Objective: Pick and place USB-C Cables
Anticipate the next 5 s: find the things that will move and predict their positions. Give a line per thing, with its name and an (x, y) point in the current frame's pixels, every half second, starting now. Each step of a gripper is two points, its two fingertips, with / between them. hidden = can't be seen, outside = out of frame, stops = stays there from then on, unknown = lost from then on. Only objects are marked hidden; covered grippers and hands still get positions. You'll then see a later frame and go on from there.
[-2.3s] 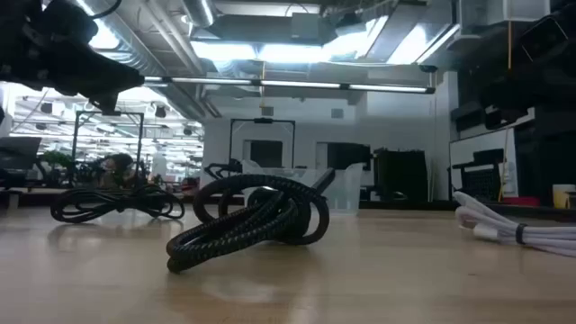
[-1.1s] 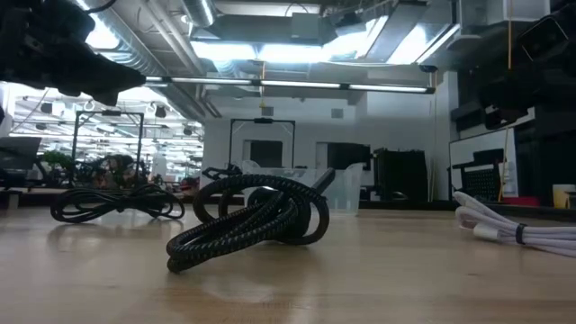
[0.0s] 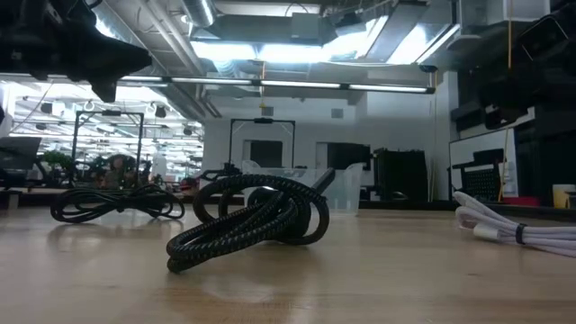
robot's left gripper: (152, 60)/(150, 55) (150, 56)/(147, 51) (155, 63)/(153, 59) (136, 93)/(135, 90) (139, 95)/(139, 92) (132, 128)/(135, 125) (102, 132)/(107, 129) (135, 138)/(141, 131) (138, 137)/(145, 131) (138, 145)/(144, 139) (134, 142)/(142, 131)
robot's right gripper: (507, 73)/(480, 89) (499, 9)/(474, 35) outside/(477, 16) (480, 8)/(462, 30) (473, 15)/(458, 35) (472, 23)/(457, 42) (469, 48)/(455, 65) (469, 59)/(455, 75) (469, 69)/(455, 84) (469, 76)/(456, 90) (469, 76)/(456, 91)

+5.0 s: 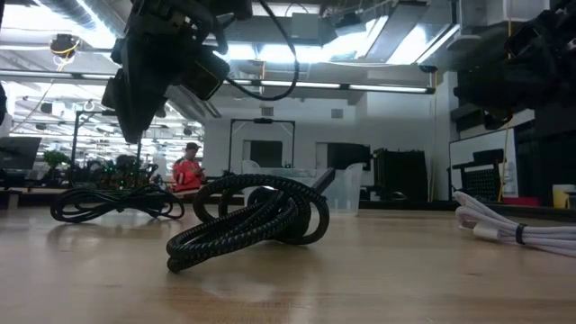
black bundled cable: hidden hidden hidden hidden hidden hidden hidden hidden hidden (259, 127) (297, 146)
robot's left gripper: (134, 142)/(142, 131) (122, 153)/(135, 145) (15, 154)/(32, 151) outside outside outside outside outside (110, 150)/(110, 150) (276, 108)/(276, 108) (308, 127)/(308, 127)

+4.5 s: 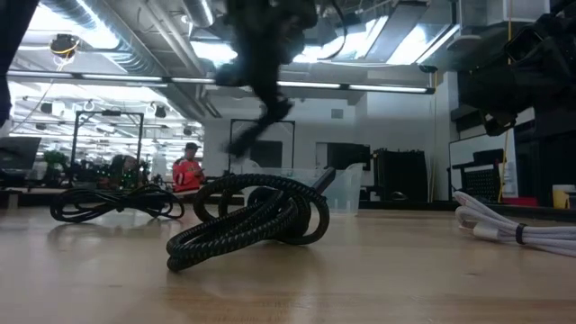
black bundled cable: (259, 127) (297, 146) (308, 152) (320, 190) (322, 200) stops
robot's left gripper: (276, 108)/(276, 108) (308, 127)/(308, 127) (310, 143)/(311, 144) (306, 143)/(308, 144) (290, 109)/(293, 108) (295, 95)/(296, 93) (232, 104)/(234, 105) (214, 91)/(217, 87) (198, 93)/(201, 88) (153, 130)/(159, 126) (158, 134)/(165, 132)

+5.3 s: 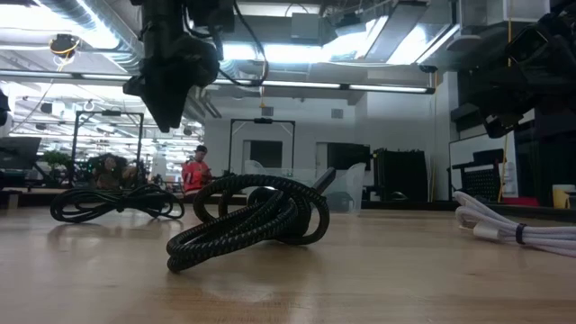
black bundled cable: (118, 204) (118, 204) (118, 204) (118, 204) (114, 206) (107, 208) (105, 206) (105, 206) (105, 206) (105, 207) (179, 175)
robot's left gripper: (168, 132)/(176, 128) (165, 129)/(173, 124) (153, 144)/(162, 139) (133, 169)/(139, 168) (114, 203)/(120, 206) (101, 226)/(104, 229) (137, 182)/(138, 183) (124, 173)/(125, 175) (112, 175)/(114, 182) (118, 220)/(121, 228) (168, 197)/(169, 198)

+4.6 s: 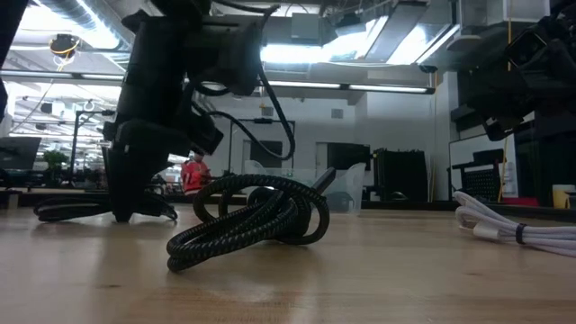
black bundled cable: (105, 207) (198, 167) (290, 126) (308, 158) hidden hidden hidden hidden hidden hidden hidden
robot's left gripper: (118, 220)/(121, 228) (193, 169)/(194, 169) (313, 108)/(314, 108) (313, 169)/(313, 170) (314, 166)/(314, 171) (244, 117)/(240, 113) (202, 83)/(197, 76) (227, 105)/(222, 100) (193, 143)/(190, 139) (198, 143)/(197, 140) (203, 142)/(202, 139)
robot's right gripper: (487, 84)/(468, 101) (487, 84)/(468, 101) (487, 84)/(468, 101) (487, 84)/(468, 102) (487, 84)/(469, 102) (487, 84)/(468, 102) (487, 84)/(468, 102) outside (531, 84)/(550, 98) outside outside

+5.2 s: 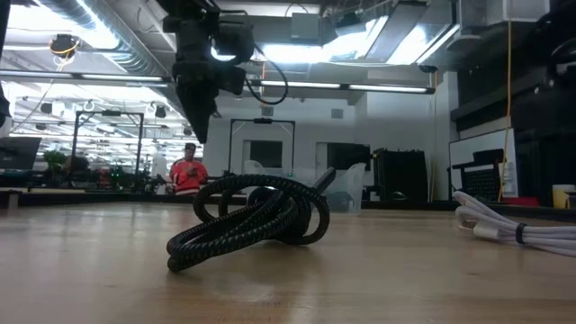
white coiled cable: hidden hidden hidden hidden (354, 98) (329, 143) hidden hidden hidden hidden hidden
robot's left gripper: (204, 142)/(203, 139) (205, 141)/(203, 138) (205, 141)/(203, 137) (214, 140)/(212, 137) (204, 142)/(200, 138) (212, 109)/(210, 105) (213, 108)/(211, 103) (214, 108)/(211, 103) (214, 108)/(211, 104) (214, 107)/(212, 103) (251, 94)/(251, 88)
robot's right gripper: outside outside (542, 177)/(551, 177) (410, 56)/(414, 56) (338, 93)/(340, 93) (307, 143)/(308, 143) (284, 156)/(287, 155) (365, 114)/(369, 121) (454, 121)/(464, 124) (542, 119)/(537, 113) outside

